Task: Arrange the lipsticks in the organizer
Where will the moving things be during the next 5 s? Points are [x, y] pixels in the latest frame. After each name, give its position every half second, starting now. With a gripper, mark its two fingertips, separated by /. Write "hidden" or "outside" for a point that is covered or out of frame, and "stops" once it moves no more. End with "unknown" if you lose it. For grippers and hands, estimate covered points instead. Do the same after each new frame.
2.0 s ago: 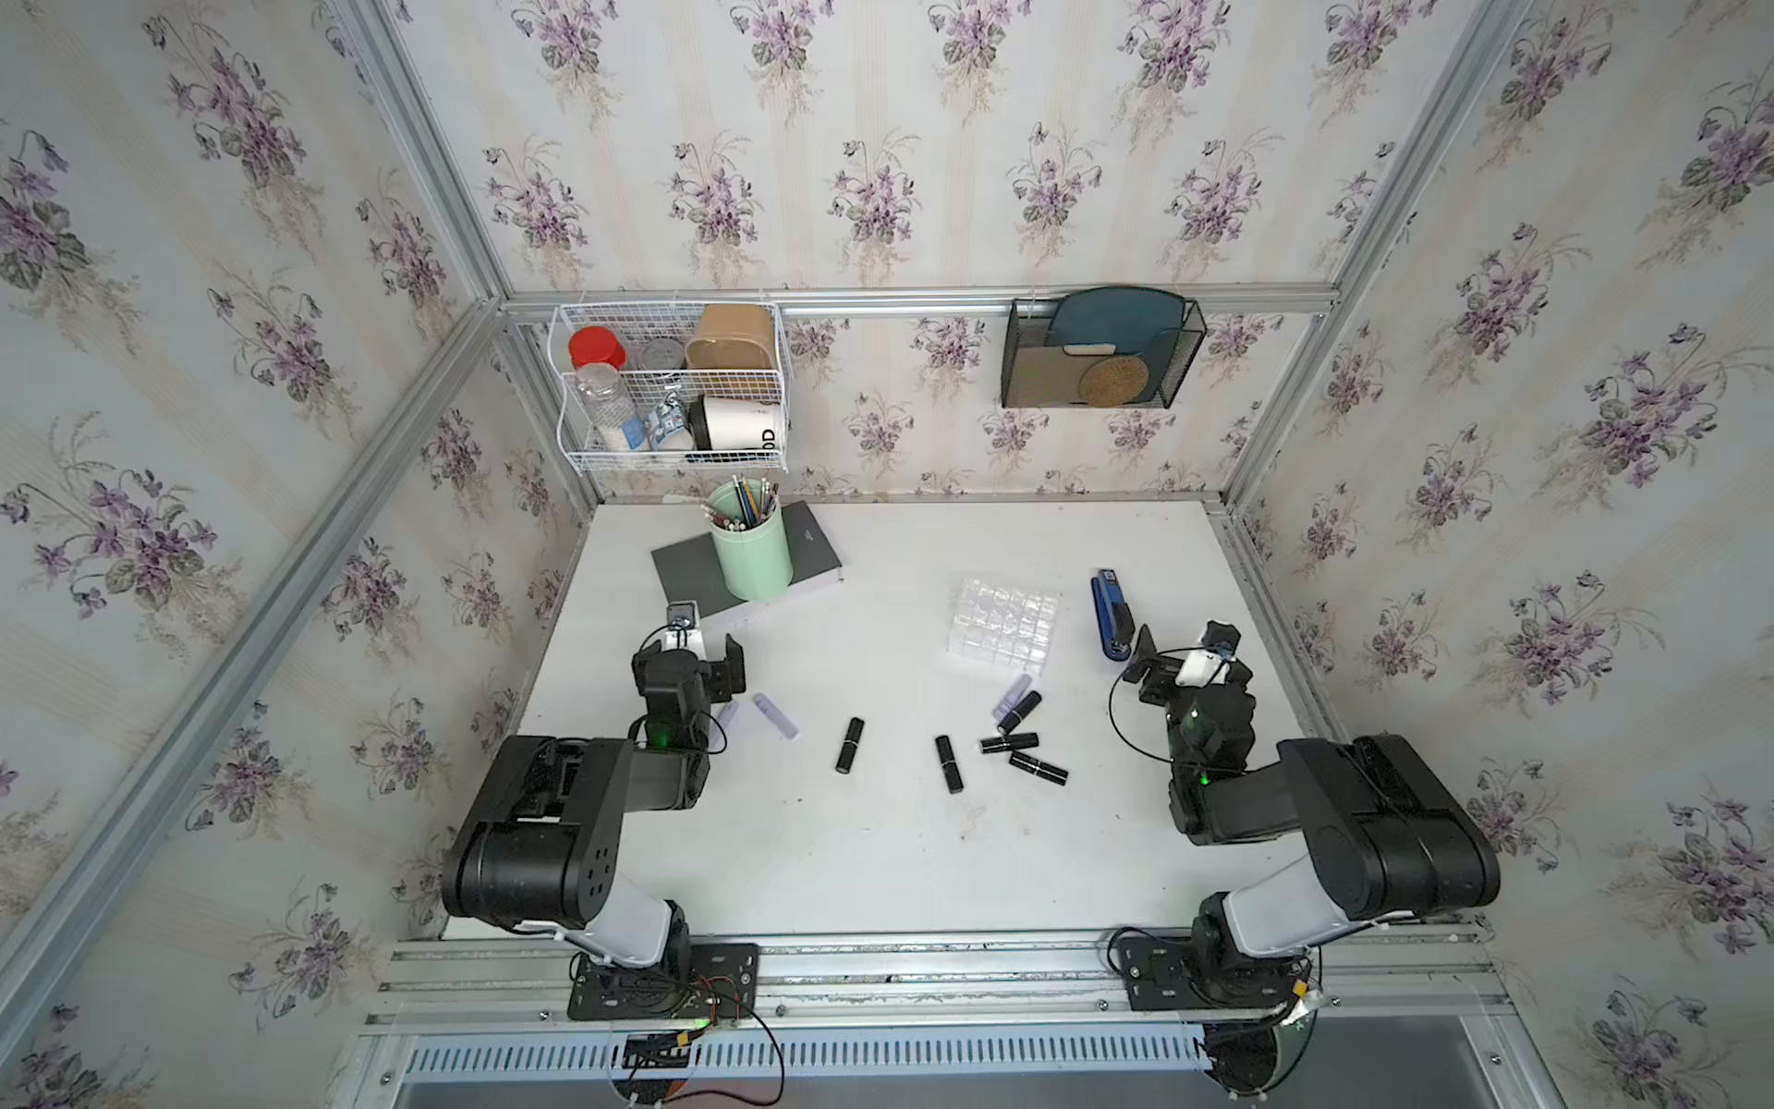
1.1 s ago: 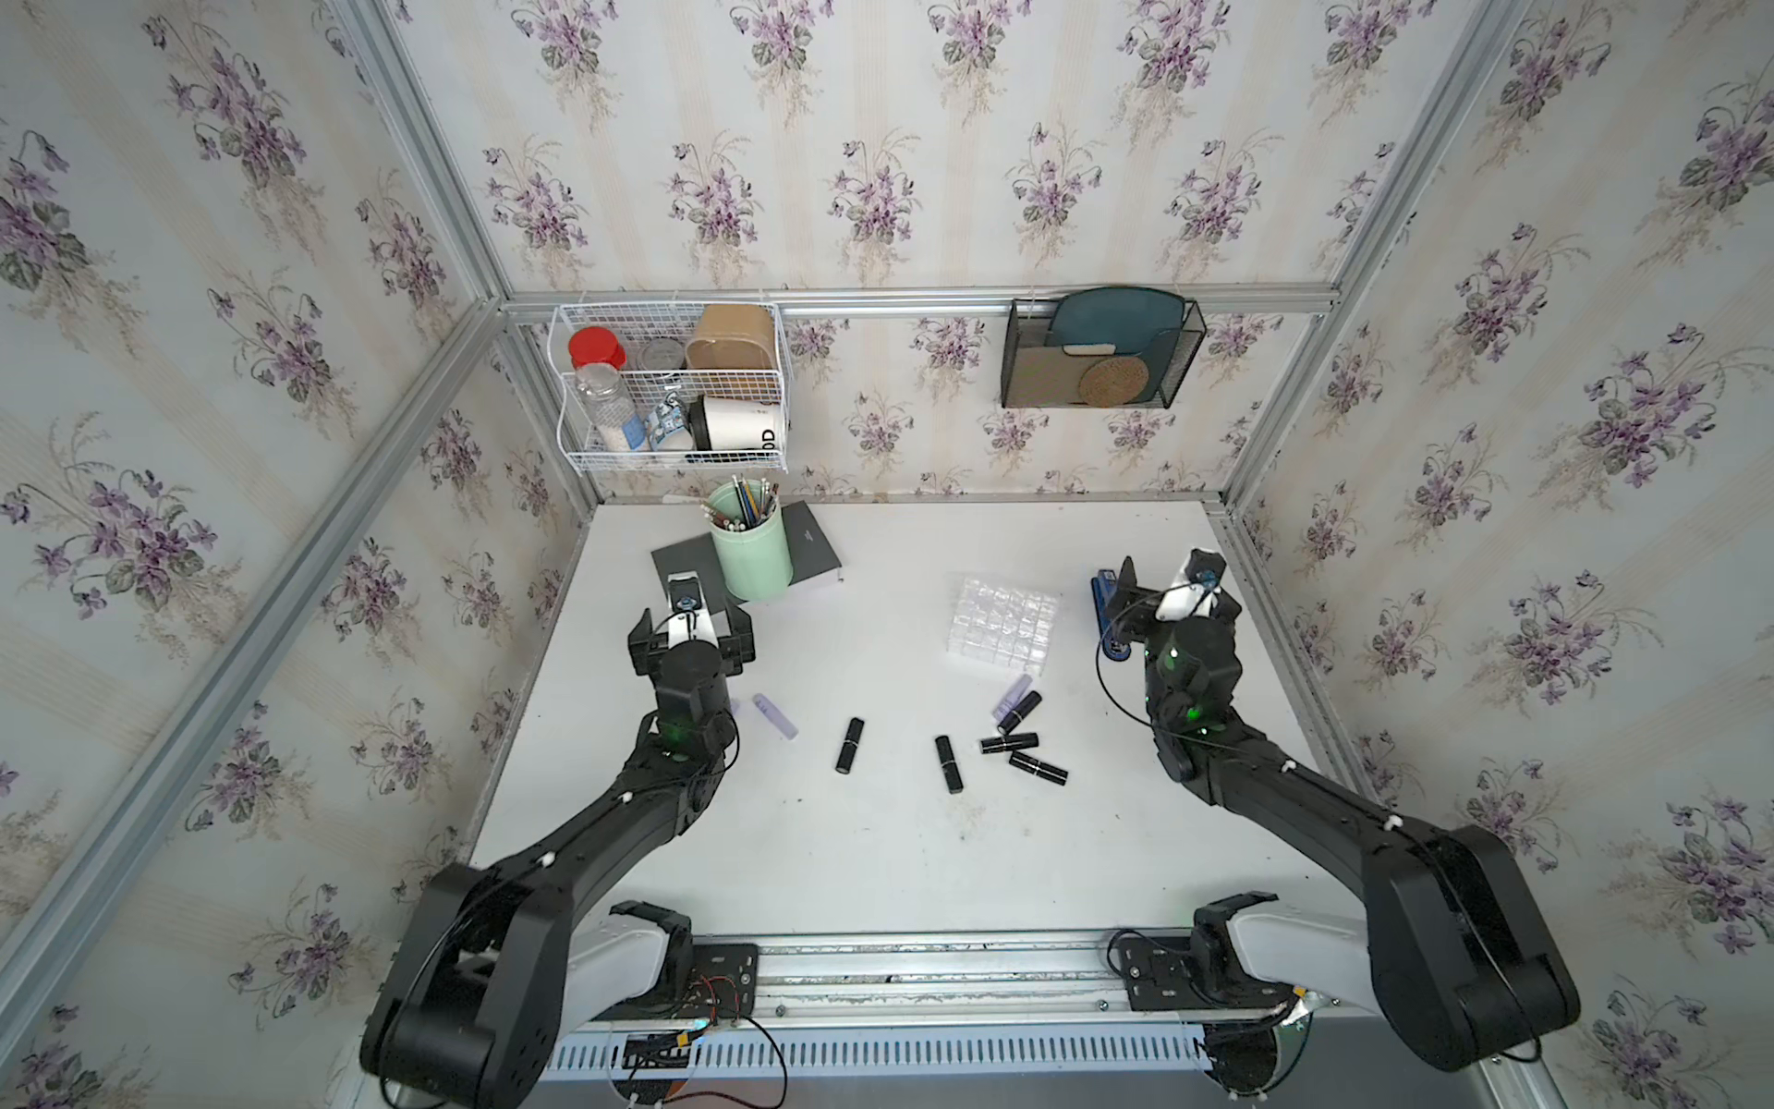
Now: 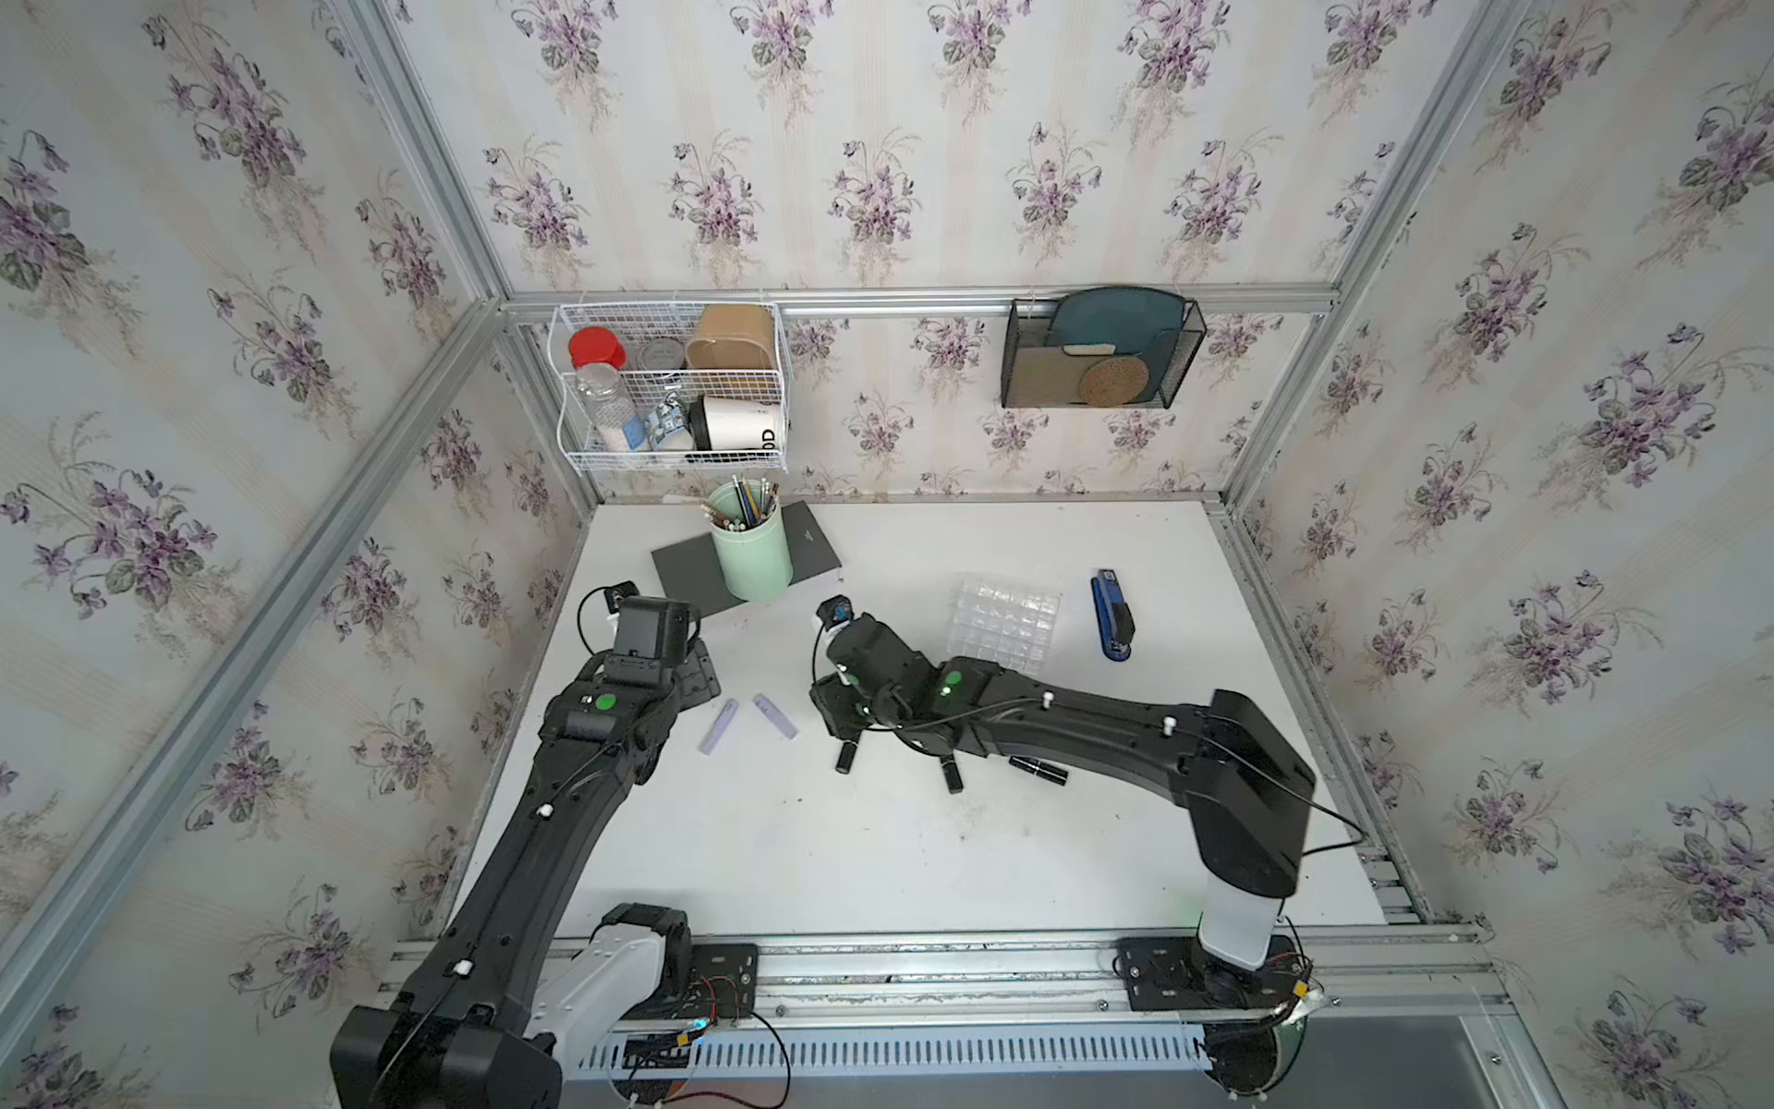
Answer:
lavender lipstick: [773, 715] hidden hidden hidden hidden [870, 718] [876, 712] [883, 683] [919, 648] [942, 625] [953, 612]
robot's left gripper: [632, 686]/[693, 664] [637, 698]/[693, 670] [648, 695]/[700, 665] [661, 666]/[714, 641] [812, 706]/[842, 689] [853, 693]/[870, 683] [867, 708]/[880, 703] [860, 669]/[865, 665] [907, 623]/[910, 619] [929, 623]/[932, 619] [932, 623]/[938, 615]
robot's right gripper: [814, 694]/[848, 676] [757, 720]/[789, 696] [767, 734]/[788, 716] [781, 716]/[792, 707] [847, 723]/[856, 711] [878, 738]/[887, 725] [881, 734]/[889, 721] [933, 666]/[966, 655] [965, 631]/[969, 657] [959, 609]/[956, 627] [963, 604]/[962, 613]

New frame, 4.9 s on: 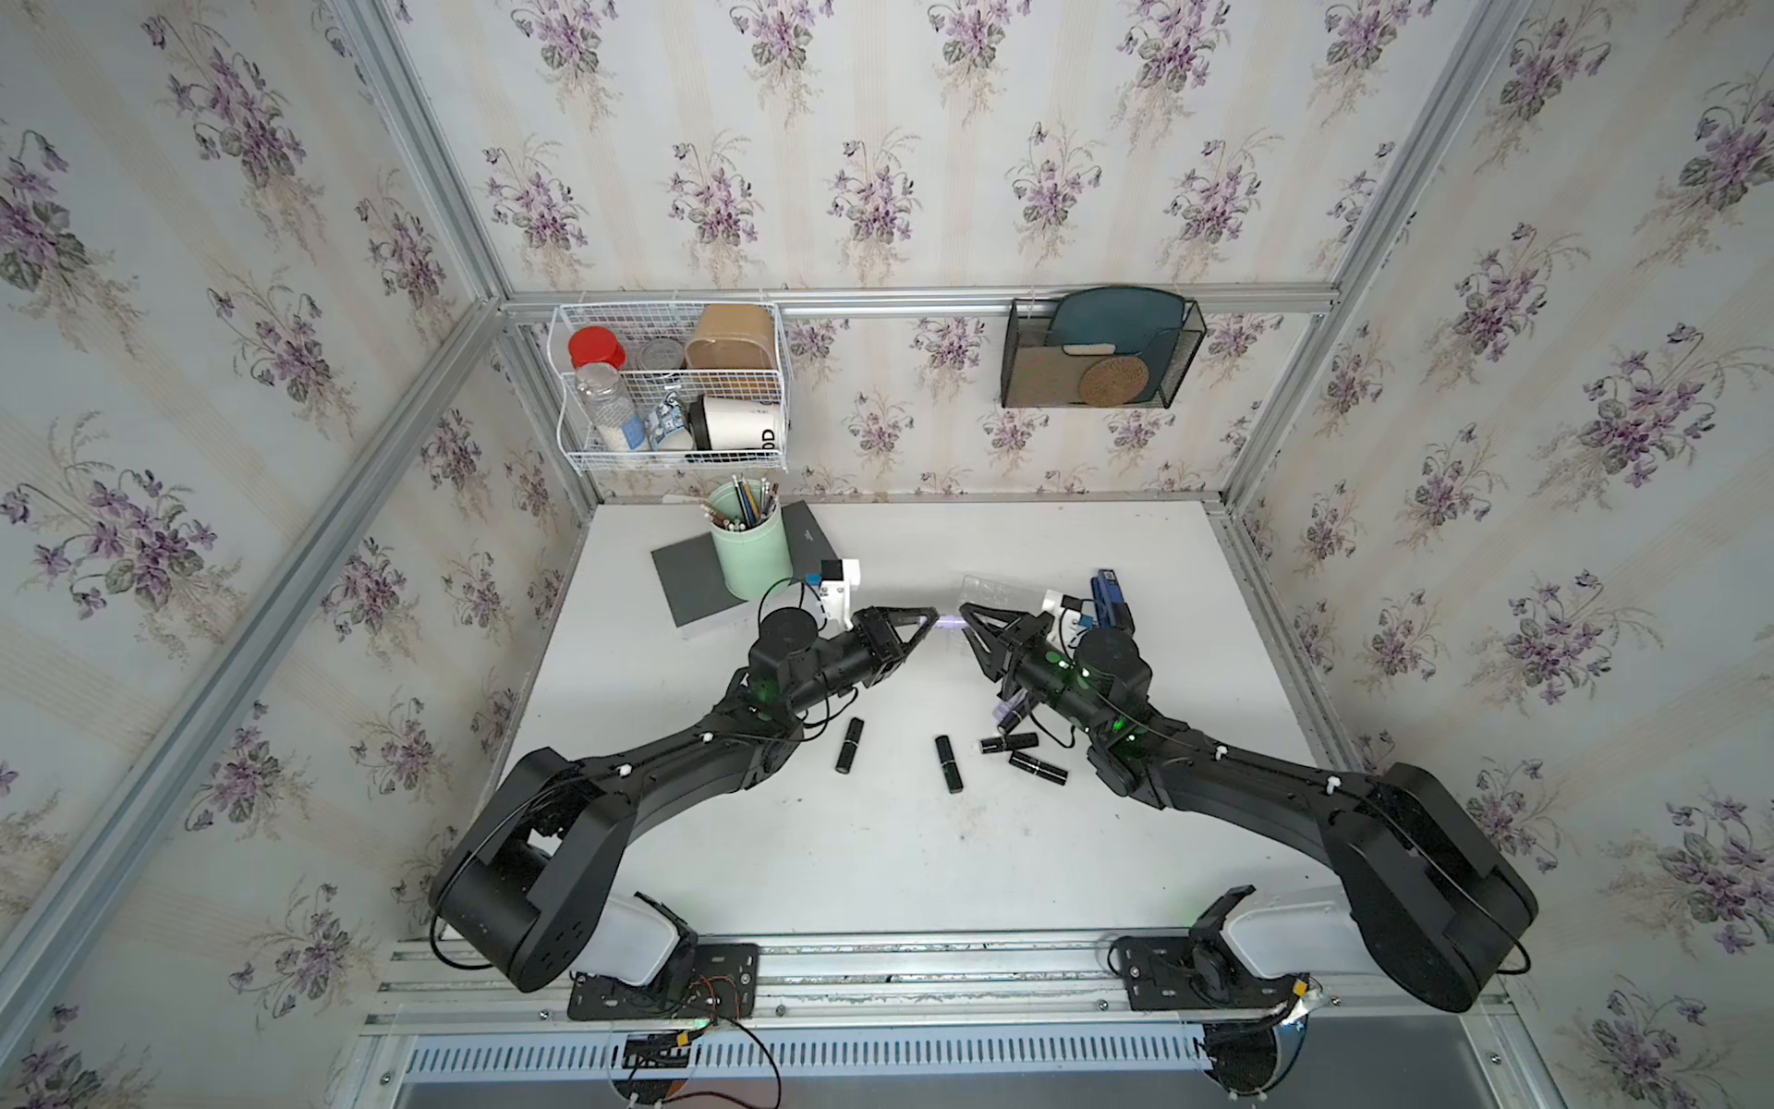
lavender lipstick: [948, 621] [984, 554] hidden hidden hidden hidden hidden hidden hidden hidden hidden
robot's left gripper: [933, 620]/[937, 615] [829, 600]/[858, 581] [793, 654]/[832, 639] [789, 666]/[828, 650] [784, 670]/[823, 654] [774, 670]/[816, 652] [708, 678]/[760, 652] [686, 743]/[729, 712] [695, 732]/[737, 703] [695, 741]/[734, 719] [709, 745]/[739, 732]
robot's right gripper: [963, 607]/[962, 617] [998, 541]/[1002, 549] [996, 541]/[1008, 543] [964, 548]/[975, 549] [967, 561]/[978, 561] [967, 568]/[980, 569] [972, 551]/[1004, 555] [958, 594]/[991, 597] stops

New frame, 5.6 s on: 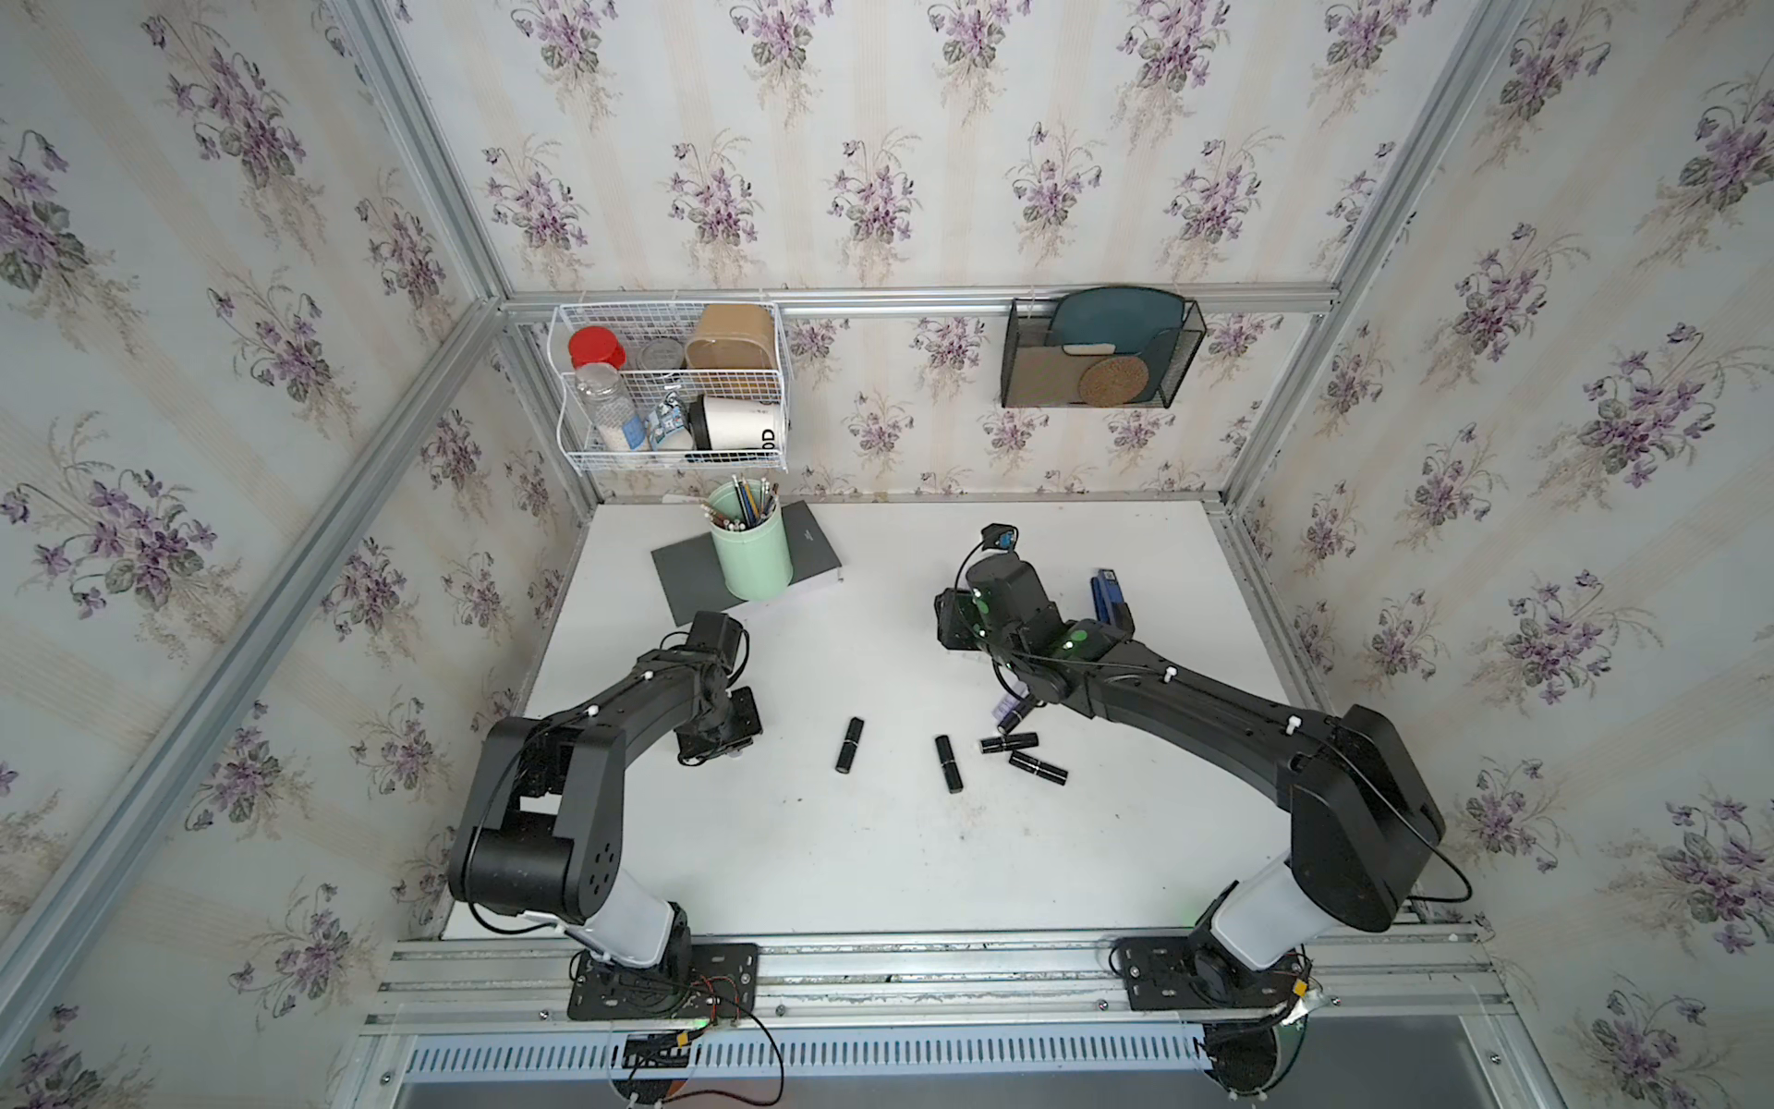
lavender lipstick: hidden hidden [923, 613] [928, 610] [931, 610] [933, 614] [929, 653] hidden hidden hidden [879, 646]
robot's left gripper: [728, 747]/[742, 742] [795, 684]/[805, 681] [920, 638]/[926, 642] [939, 629]/[944, 634] [939, 630]/[944, 634] [925, 628]/[939, 635] [858, 603]/[878, 597] [866, 699]/[892, 693] [882, 688]/[894, 686] [877, 694]/[881, 694] [858, 638]/[862, 635]
robot's right gripper: [937, 600]/[970, 602] [917, 616]/[947, 618] [948, 606]/[967, 613] [926, 599]/[941, 601] [904, 610]/[925, 606] [911, 606]/[919, 604] [893, 690]/[902, 680] [885, 692]/[892, 680] [880, 704]/[887, 691] [875, 705]/[881, 692] [906, 661]/[944, 632]

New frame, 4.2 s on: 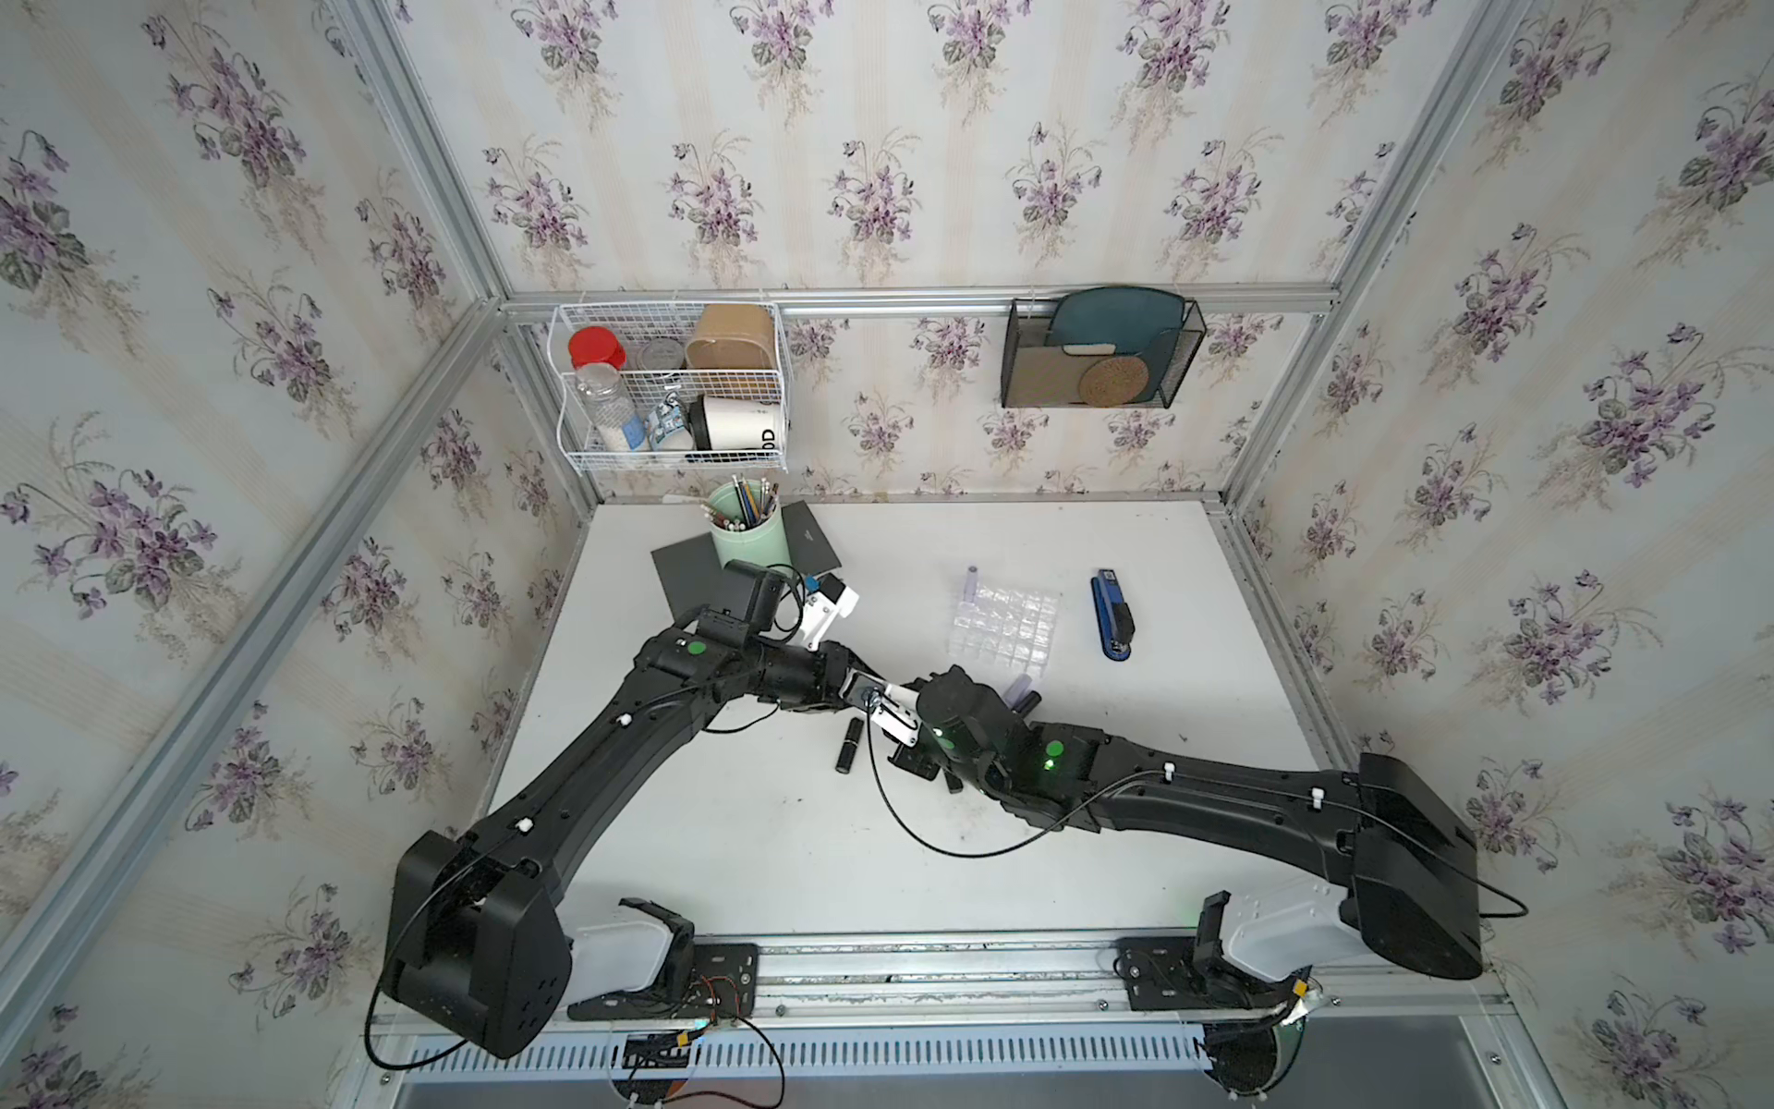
lavender lipstick: hidden hidden [899, 639] [930, 628] [941, 624] [972, 604] hidden hidden hidden hidden hidden
robot's left gripper: [879, 692]/[890, 691] [869, 675]/[874, 674] [871, 625]/[875, 621] [913, 622]/[915, 618] [921, 626]/[924, 623] [896, 622]/[909, 607] [811, 669]/[842, 655] [806, 677]/[838, 662] [805, 682]/[837, 667] [805, 684]/[837, 670] [813, 670]/[845, 661]
robot's right gripper: [878, 704]/[884, 691] [868, 700]/[890, 667] [959, 633]/[986, 639] [952, 616]/[956, 638] [958, 616]/[958, 627] [963, 600]/[964, 609] [1032, 550]/[1043, 555] [1003, 551]/[1014, 554] [994, 563]/[1005, 566] [992, 567]/[1005, 569] [1017, 551]/[1041, 559]

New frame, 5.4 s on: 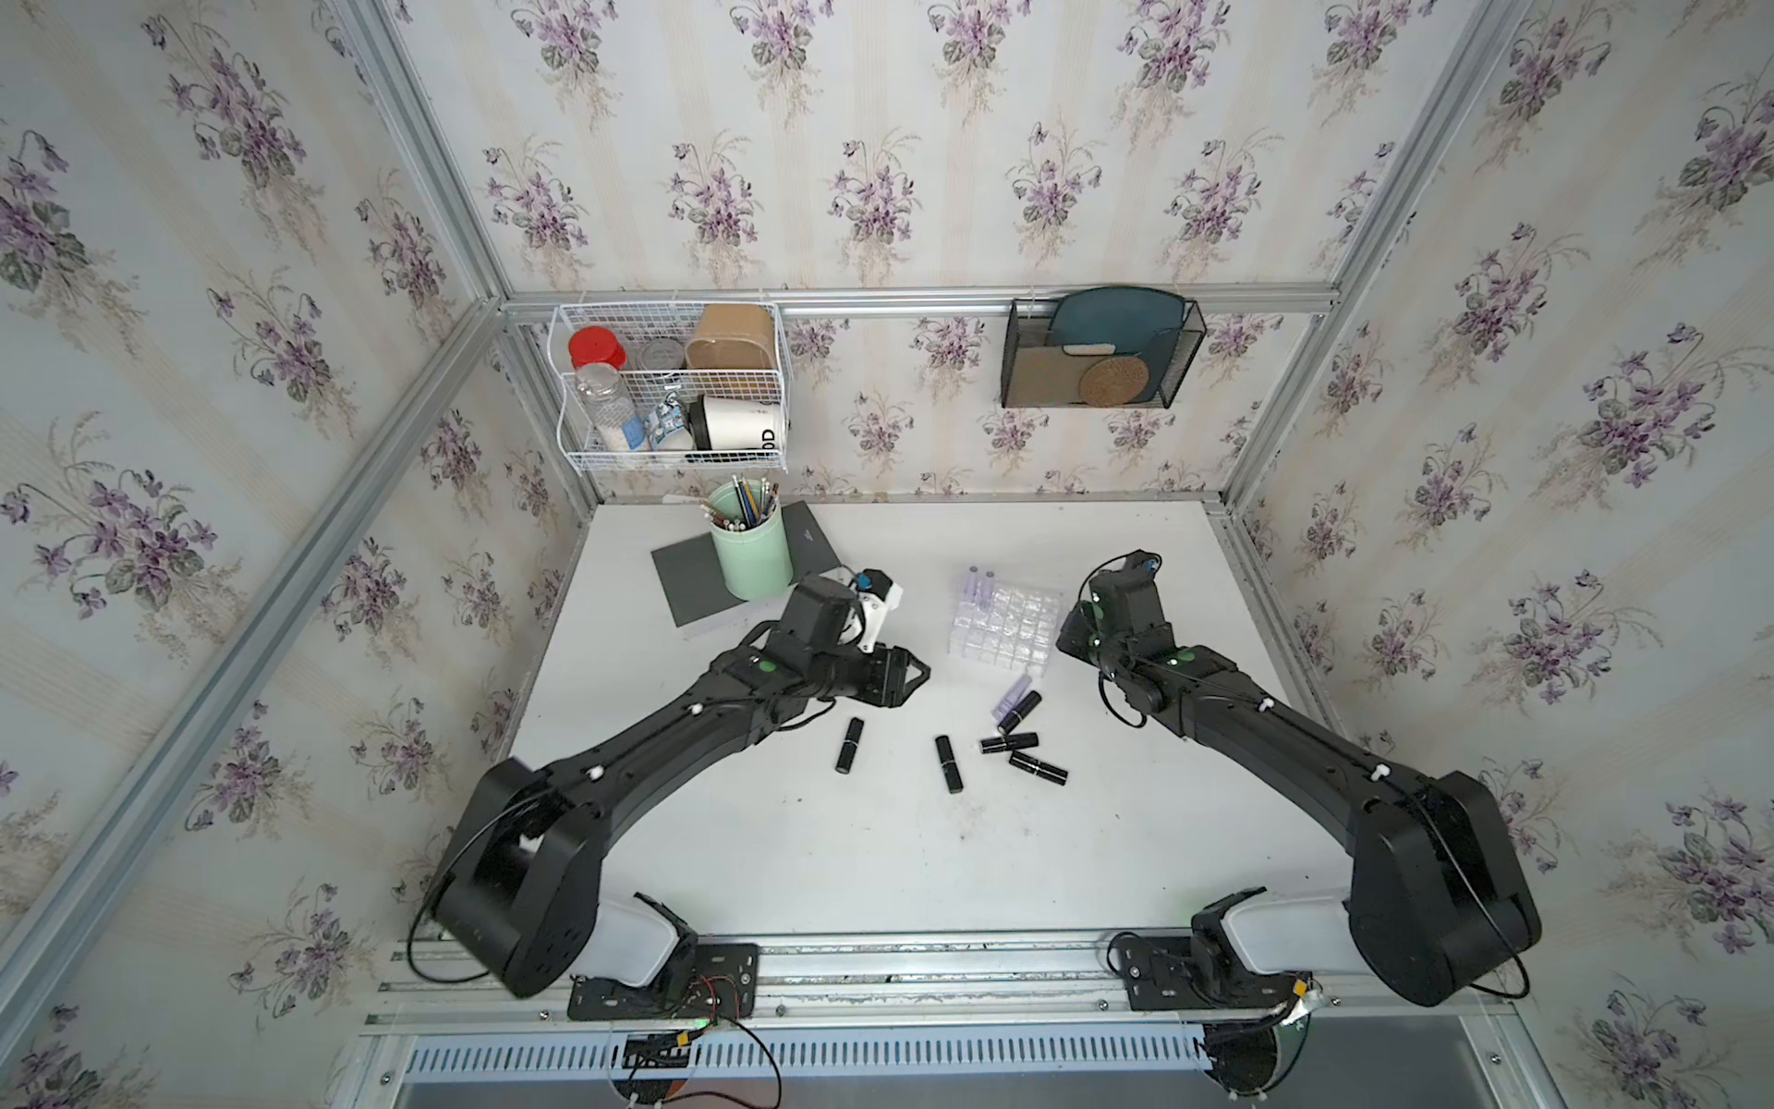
lavender lipstick: [1012, 696] [1012, 696] [1012, 696] [1012, 696] hidden hidden [1006, 694] [991, 688] [992, 667] [998, 661] [1008, 652]
robot's left gripper: [897, 665]/[927, 673] [972, 689]/[997, 700] [987, 689]/[1011, 702] [992, 694]/[1015, 707] [993, 701]/[1014, 713] [993, 704]/[1008, 713] [1005, 699]/[1013, 704] [970, 695]/[978, 701] [986, 684]/[989, 689] [993, 678]/[996, 682] [964, 655]/[986, 679]
robot's right gripper: [1067, 616]/[1087, 624] [1077, 656]/[1095, 663] [1083, 664]/[1100, 672] [1081, 667]/[1098, 674] [1082, 669]/[1098, 676] [1083, 672]/[1098, 679] [1072, 656]/[1086, 662] [1060, 635]/[1072, 642] [1014, 622]/[1027, 629] [1000, 637]/[1010, 641] [1005, 635]/[1012, 640]

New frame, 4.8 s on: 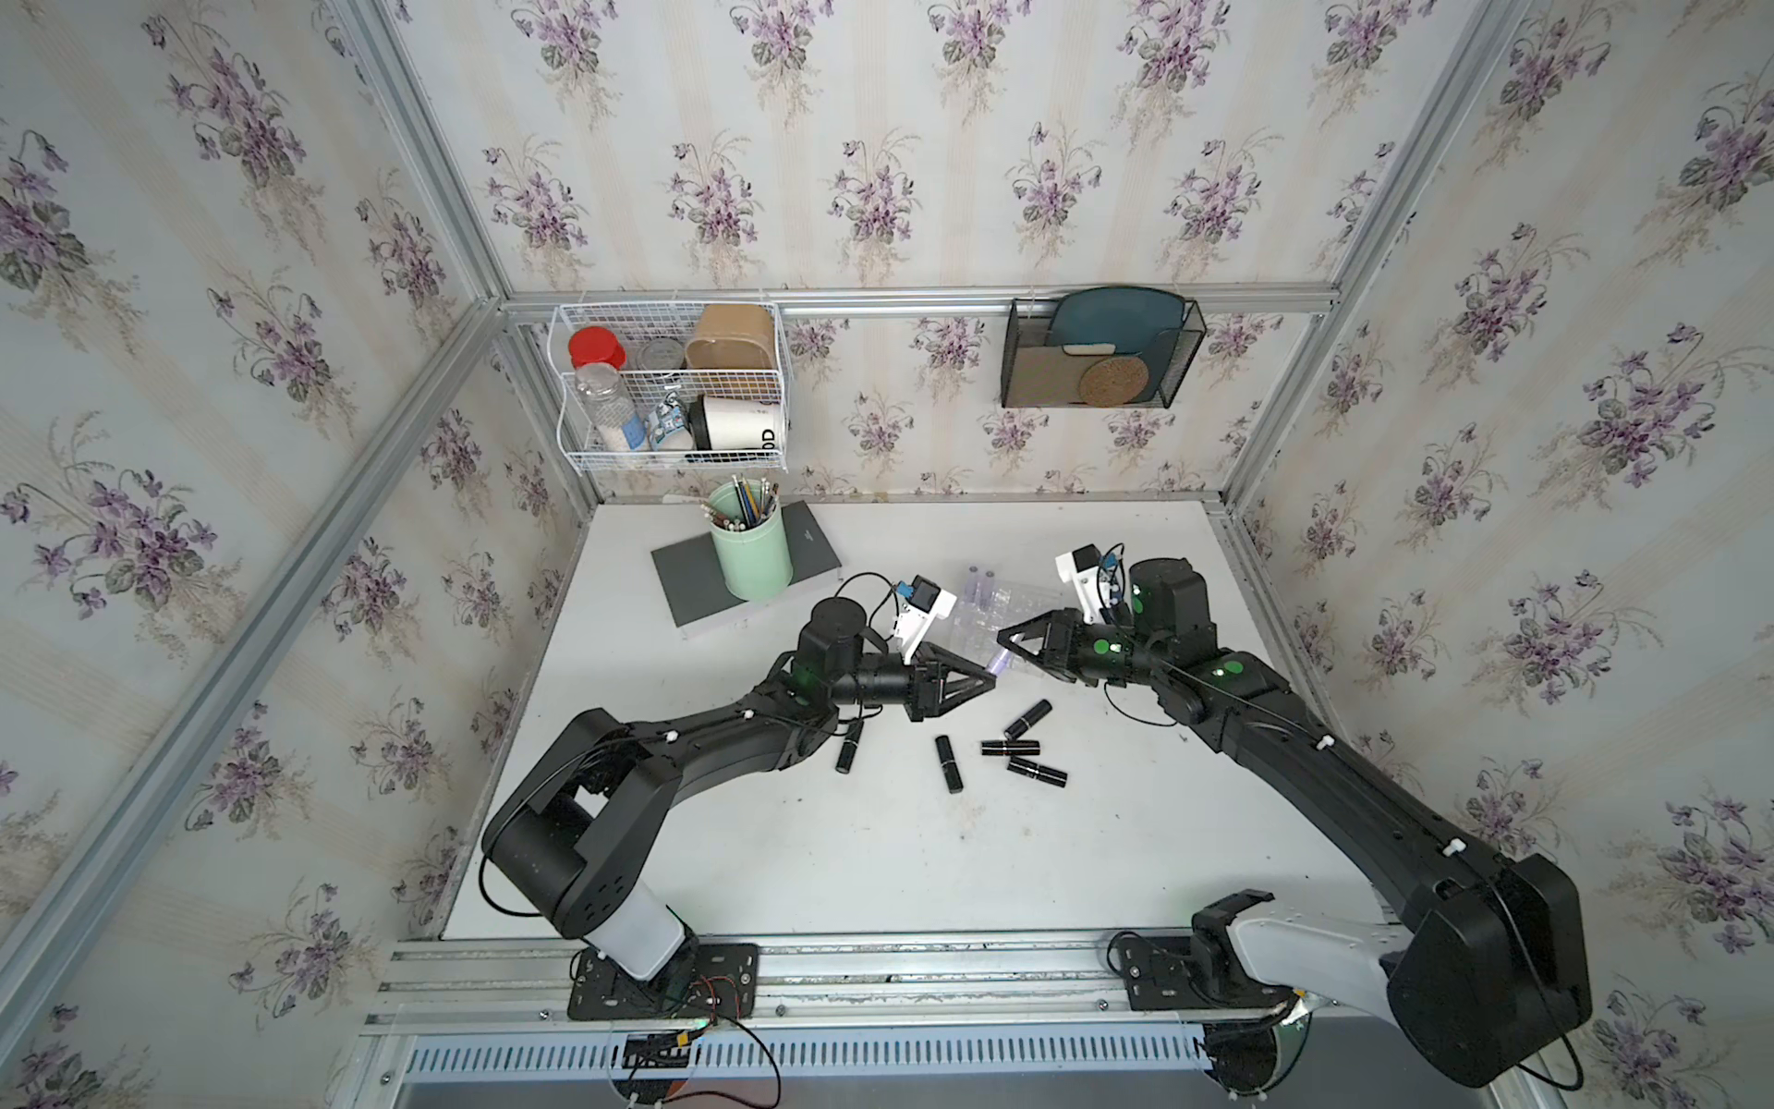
lavender lipstick: [998, 660] [1028, 635] [1012, 593] hidden hidden hidden hidden hidden [1006, 599] stops
robot's left gripper: [989, 675]/[995, 683] [873, 616]/[917, 628] [768, 672]/[819, 659] [769, 680]/[818, 670] [771, 676]/[817, 667] [771, 686]/[816, 676] [773, 686]/[817, 677] [776, 683]/[822, 673] [793, 706]/[839, 704] [815, 723]/[856, 726] [818, 745]/[854, 747]
robot's right gripper: [1000, 637]/[1006, 641] [1034, 615]/[1043, 621] [1028, 568]/[1039, 572] [1012, 561]/[1024, 564] [1014, 568]/[1025, 571] [1013, 572]/[1024, 574] [1012, 576]/[1023, 579] [1012, 565]/[1031, 570] [1015, 588]/[1035, 594] [947, 714]/[972, 712] [933, 733]/[959, 728]

